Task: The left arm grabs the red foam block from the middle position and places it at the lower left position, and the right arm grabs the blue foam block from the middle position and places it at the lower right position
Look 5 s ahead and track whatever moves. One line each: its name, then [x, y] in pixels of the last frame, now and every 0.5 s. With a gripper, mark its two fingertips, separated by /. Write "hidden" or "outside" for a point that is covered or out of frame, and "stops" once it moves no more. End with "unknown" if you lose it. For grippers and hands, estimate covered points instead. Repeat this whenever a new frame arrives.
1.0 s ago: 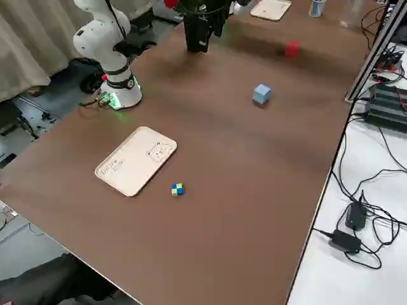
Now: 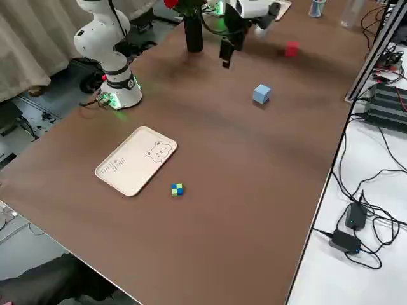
blue foam block: [262, 93] [262, 93] [262, 93] [262, 94] [261, 94] [261, 95] [262, 94] [263, 93] [258, 95] [251, 98] [233, 113]
red foam block: [292, 48] [292, 48] [292, 48] [292, 48] [292, 48] [292, 48] [298, 30] [305, 8] hidden hidden hidden
left gripper: [226, 68]/[231, 56] [239, 77]/[245, 65] [252, 86]/[258, 74] [260, 92]/[266, 81] [259, 94]/[265, 85] [259, 96]/[264, 88] [260, 95]/[265, 88] [262, 94]/[266, 87] [256, 96]/[261, 88] [250, 99]/[255, 90] [231, 114]/[237, 105]
right gripper: outside outside outside [293, 44]/[297, 36] [292, 47]/[296, 40] [291, 50]/[295, 43] [297, 34]/[300, 27] [304, 13]/[308, 7] outside outside outside

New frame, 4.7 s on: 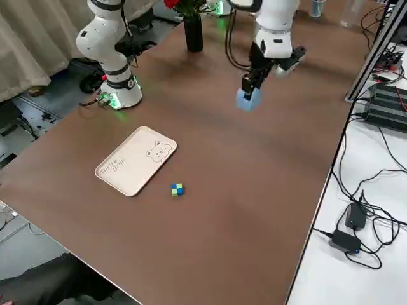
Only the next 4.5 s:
blue foam block: [248, 99] [223, 122] [198, 144] [173, 166] [155, 165] [137, 163] [126, 161] stops
left gripper: [247, 100]/[252, 91] [220, 123]/[227, 114] [194, 147]/[201, 137] [168, 170]/[176, 159] [149, 169]/[158, 159] [130, 168]/[140, 158] [118, 168]/[130, 157] [116, 172]/[131, 156] [144, 157]/[156, 141] [173, 141]/[181, 126]

